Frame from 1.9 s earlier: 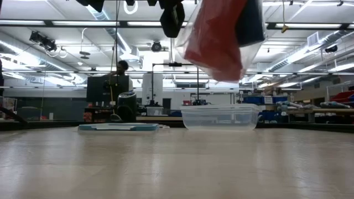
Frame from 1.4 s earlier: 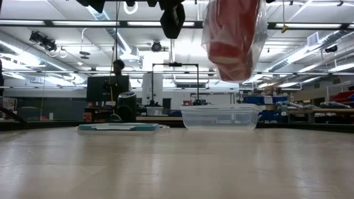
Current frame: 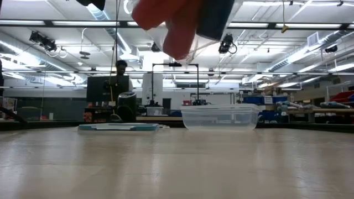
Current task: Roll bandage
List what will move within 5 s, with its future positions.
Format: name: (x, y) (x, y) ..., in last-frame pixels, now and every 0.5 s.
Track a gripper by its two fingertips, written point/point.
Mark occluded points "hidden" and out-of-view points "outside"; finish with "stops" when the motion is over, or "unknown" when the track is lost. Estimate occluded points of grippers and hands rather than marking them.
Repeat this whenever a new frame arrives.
clear plastic bag of red and blue bandage rolls: (188, 11) (191, 9) (196, 6) (235, 9) (296, 18) (274, 41) (270, 32) (266, 23) (262, 14) (259, 20) (255, 25)
robot's left gripper: outside outside outside outside (240, 3)/(240, 2) (254, 7)/(254, 7) (251, 4)/(251, 4) outside outside outside (220, 6)/(220, 6)

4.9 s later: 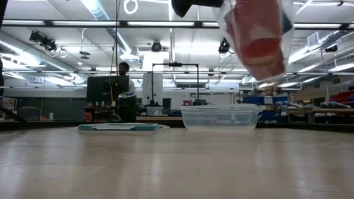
clear plastic bag of red and blue bandage rolls: (256, 25) (251, 27) (251, 32) (249, 51) (247, 69) (228, 83) (216, 88) (212, 92) (205, 91) (195, 88) (206, 83)
robot's left gripper: (221, 5)/(221, 5) (220, 5)/(220, 5) (219, 7)/(219, 7) (221, 21)/(221, 21) (215, 46)/(215, 46) (213, 52)/(213, 52) (204, 65)/(204, 65) (199, 75)/(199, 75) (203, 62)/(203, 62) (201, 54)/(201, 54) (204, 50)/(204, 50)
robot's right gripper: outside outside outside outside (278, 17)/(278, 18) (290, 15)/(282, 20) (243, 1)/(239, 6) (229, 31)/(227, 34) (224, 49)/(223, 50) (213, 52)/(212, 52) (226, 38)/(226, 38)

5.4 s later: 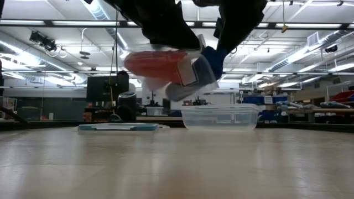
clear plastic bag of red and blue bandage rolls: (174, 72) (192, 81) (208, 62) (220, 19) (267, 18) (241, 30) (229, 33) (230, 35) (241, 36) (238, 37) (236, 38)
robot's left gripper: (204, 50)/(204, 50) (206, 47)/(206, 47) (212, 33)/(212, 33) outside outside outside outside outside outside outside outside
robot's right gripper: (217, 57)/(217, 58) (225, 43)/(225, 43) (244, 25)/(243, 25) (231, 5)/(231, 5) outside outside outside outside outside outside outside

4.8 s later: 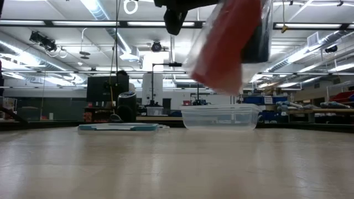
clear plastic bag of red and blue bandage rolls: (232, 38) (215, 40) (222, 44) (216, 36) (210, 29) (217, 32) (224, 35) (230, 39) (236, 47) (243, 55) (239, 65)
robot's left gripper: outside outside (229, 1)/(229, 1) outside outside outside outside outside (237, 10)/(237, 10) (236, 12)/(236, 12) (228, 30)/(228, 30)
robot's right gripper: outside outside outside outside outside outside outside outside (275, 9)/(270, 15) (289, 15)/(283, 22) (270, 11)/(267, 17)

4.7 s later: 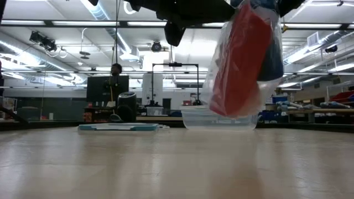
clear plastic bag of red and blue bandage rolls: (245, 58) (235, 69) (225, 81) (218, 85) (219, 62) (220, 39) (236, 29) (225, 21) (224, 18) (248, 15) (255, 14)
robot's left gripper: (235, 15)/(235, 15) (224, 39)/(224, 39) (223, 52)/(223, 51) (225, 49)/(225, 49) (236, 25)/(236, 25) outside outside outside outside outside outside
robot's right gripper: (280, 11)/(275, 17) (263, 14)/(260, 19) (270, 31)/(265, 34) (277, 43)/(258, 42) (262, 33)/(241, 31) (257, 16)/(240, 11) outside outside outside outside outside

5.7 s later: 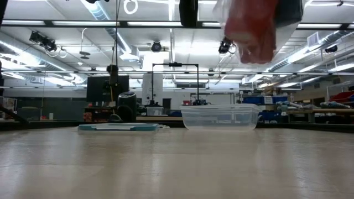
clear plastic bag of red and blue bandage rolls: (258, 12) (239, 7) (216, 2) (224, 0) (221, 0) (262, 8) (303, 17) (305, 18) (283, 21) (283, 20) (304, 15)

